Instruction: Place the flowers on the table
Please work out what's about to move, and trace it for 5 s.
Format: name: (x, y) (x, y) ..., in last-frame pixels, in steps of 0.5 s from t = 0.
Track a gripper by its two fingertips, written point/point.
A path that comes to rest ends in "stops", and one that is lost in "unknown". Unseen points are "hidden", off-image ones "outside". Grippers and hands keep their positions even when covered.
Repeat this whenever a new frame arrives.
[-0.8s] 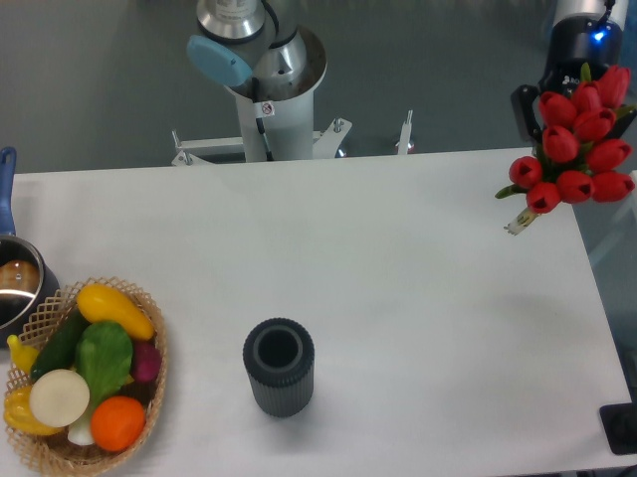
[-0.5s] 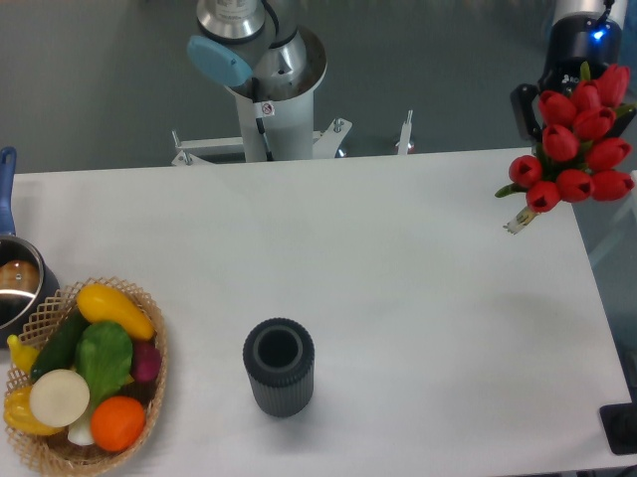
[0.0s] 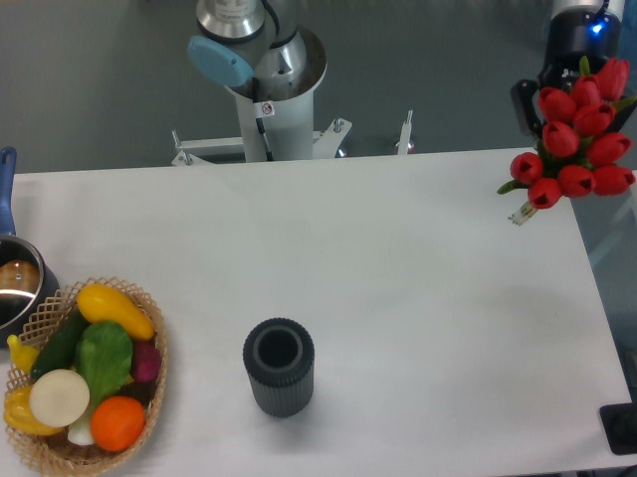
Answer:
red tulip bouquet: (568, 153) (554, 138) (513, 171) (467, 224) (440, 261) (423, 289) (422, 310) (425, 327) (427, 333) stops
gripper: (577, 177)/(545, 171) (568, 151)/(537, 151) (531, 168)/(502, 169) (479, 225)/(454, 223) (452, 268)/(428, 264) (441, 282)/(417, 278) (440, 309)/(417, 305) (444, 326)/(420, 321) (444, 333)/(416, 327) (458, 334)/(413, 325) (508, 289)/(446, 285)

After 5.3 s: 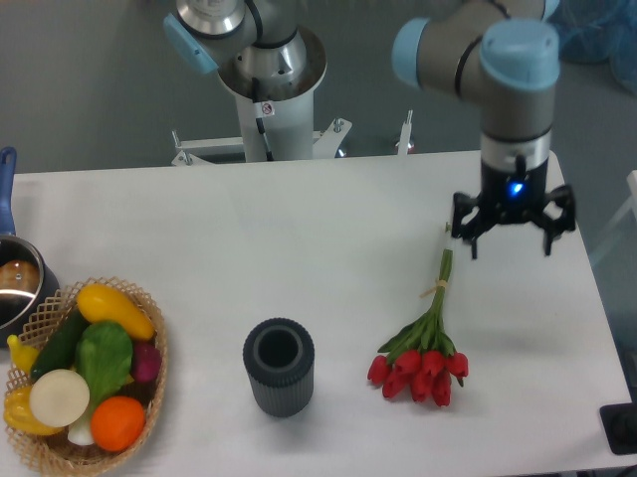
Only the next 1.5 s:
gripper: (545, 246)/(478, 250) (573, 175)/(503, 176) (600, 87)/(533, 79) (609, 51)/(544, 45)

